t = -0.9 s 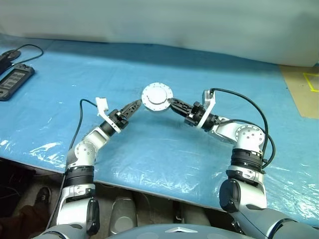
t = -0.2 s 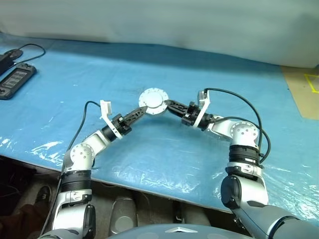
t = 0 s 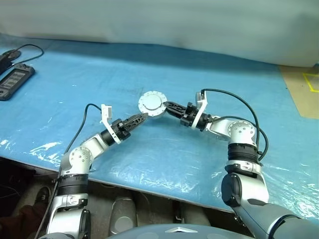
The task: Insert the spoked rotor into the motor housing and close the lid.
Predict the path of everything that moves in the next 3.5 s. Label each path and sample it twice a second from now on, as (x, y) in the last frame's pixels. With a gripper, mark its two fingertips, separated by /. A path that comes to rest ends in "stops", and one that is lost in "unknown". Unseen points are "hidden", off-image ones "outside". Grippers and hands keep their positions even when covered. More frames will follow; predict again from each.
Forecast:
round silver motor housing: (153, 104) (148, 103) (143, 106) (143, 109) (126, 99) (101, 95) (100, 96) (97, 98)
left gripper: (148, 114)/(146, 117) (147, 103)/(145, 109) (150, 99)/(147, 106) (145, 100)/(143, 107) (123, 89)/(122, 95) (102, 87)/(101, 91) (123, 93)/(113, 89) (147, 106)/(133, 94)
right gripper: (163, 103)/(164, 108) (159, 103)/(160, 108) (155, 104)/(157, 110) (160, 95)/(163, 101) (173, 84)/(175, 88) (173, 90)/(176, 92) (178, 98)/(186, 96) (187, 104)/(199, 97)

